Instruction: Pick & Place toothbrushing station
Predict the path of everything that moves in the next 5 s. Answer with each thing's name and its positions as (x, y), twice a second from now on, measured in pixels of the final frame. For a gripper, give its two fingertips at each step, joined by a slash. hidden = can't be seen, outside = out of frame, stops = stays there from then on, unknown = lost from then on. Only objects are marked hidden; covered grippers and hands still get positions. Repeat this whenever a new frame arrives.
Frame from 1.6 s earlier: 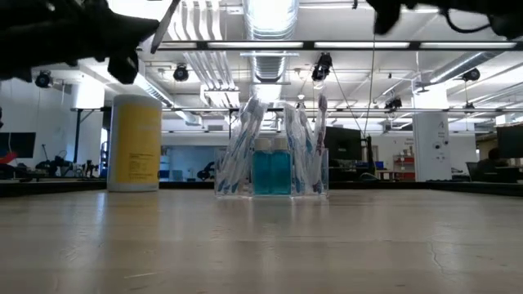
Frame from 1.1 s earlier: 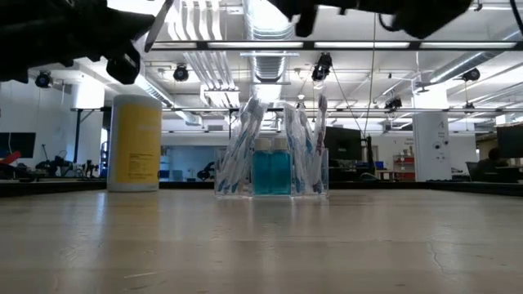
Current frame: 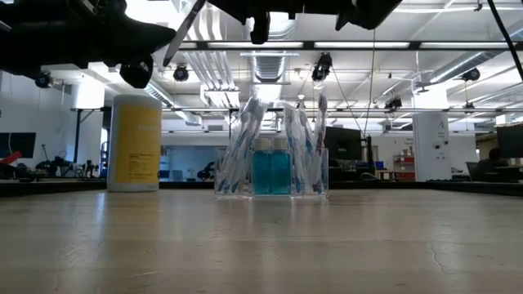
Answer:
wrapped purple and white toothbrush: (190, 20) (190, 26) (191, 33) (192, 36) (192, 39) (192, 36) (176, 25) (184, 37) (214, 68) (231, 99) (233, 122)
robot's left gripper: (175, 31)/(175, 31) (173, 34)/(171, 32) (184, 31)/(176, 15) (210, 29)/(198, 5) (215, 21)/(208, 4) (213, 17)/(212, 15) (189, 4)/(188, 2) (187, 26)/(186, 24) (225, 67)/(225, 65) (239, 97)/(240, 96) (238, 123)/(240, 122)
robot's right gripper: outside outside outside outside outside outside outside (302, 2)/(302, 15) (347, 55)/(347, 55) (349, 58)/(349, 59) (349, 58)/(349, 59)

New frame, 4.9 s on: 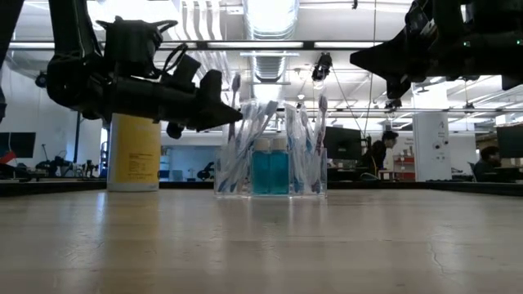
wrapped purple and white toothbrush: (233, 121) (234, 126) (235, 131) (235, 132) (240, 133) (240, 135) (238, 141) stops
robot's left gripper: (239, 119)/(240, 118) (237, 126)/(240, 124) (234, 115)/(243, 110) (231, 102)/(239, 99) (237, 106)/(244, 105) (238, 110)/(242, 110) (238, 119)/(238, 119) (233, 119)/(234, 119) (198, 116)/(201, 118) (198, 156)/(199, 157) (220, 177)/(220, 180)

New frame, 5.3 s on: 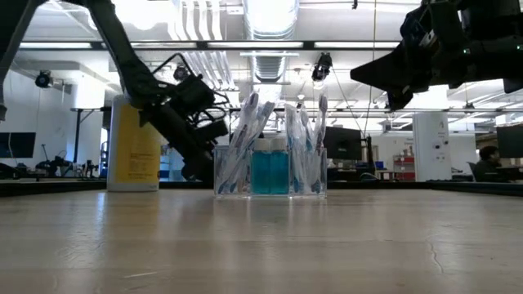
wrapped blue and white toothbrush: hidden hidden hidden (235, 65) (217, 18) (187, 1) (184, 1) (191, 2) (194, 2) (198, 5) (203, 8)
robot's left gripper: (229, 183)/(229, 190) (229, 190)/(228, 195) (222, 178)/(222, 178) (210, 110)/(210, 110) (186, 31)/(186, 31) (171, 7)/(171, 7) (167, 20)/(167, 20) (169, 26)/(169, 26) (170, 30)/(170, 30) (176, 42)/(176, 42) (176, 41)/(176, 41)
robot's right gripper: (349, 74)/(349, 75) (349, 73)/(349, 74) (349, 71)/(349, 72) (349, 69)/(349, 70) (347, 45)/(347, 46) outside/(291, 5) outside outside outside outside outside

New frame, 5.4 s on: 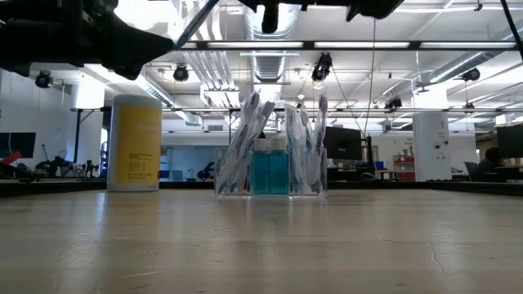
wrapped blue and white toothbrush: (207, 10) (272, 34) (303, 71) (306, 91) (311, 118) (315, 139) stops
robot's left gripper: (174, 43)/(172, 41) (162, 45)/(161, 42) (147, 49)/(147, 49) (145, 46)/(144, 45) (145, 47)/(144, 45) (145, 47)/(144, 46) (145, 48)/(144, 46) (145, 46)/(143, 45) (143, 54)/(141, 53) (141, 40)/(141, 40) (136, 31)/(136, 31)
robot's right gripper: outside (261, 2)/(261, 2) (287, 51)/(288, 51) (292, 78)/(292, 78) (294, 107)/(294, 107) (300, 124)/(301, 124) (296, 125)/(304, 125) (297, 81)/(312, 85) (324, 44)/(335, 47) (307, 74)/(307, 74) (302, 94)/(302, 94)

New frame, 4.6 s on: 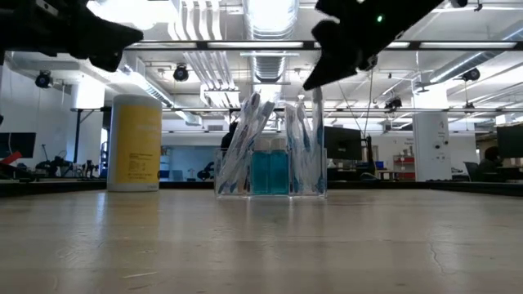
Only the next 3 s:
robot's left gripper: (141, 35)/(141, 35) (136, 28)/(136, 28) outside (143, 4)/(143, 4) (142, 25)/(142, 25) (137, 37)/(137, 37) (120, 51)/(120, 51)
robot's right gripper: (306, 84)/(306, 84) (295, 84)/(295, 84) outside (367, 5)/(367, 5) (394, 30)/(393, 30) (401, 46)/(401, 46) (401, 57)/(401, 57)

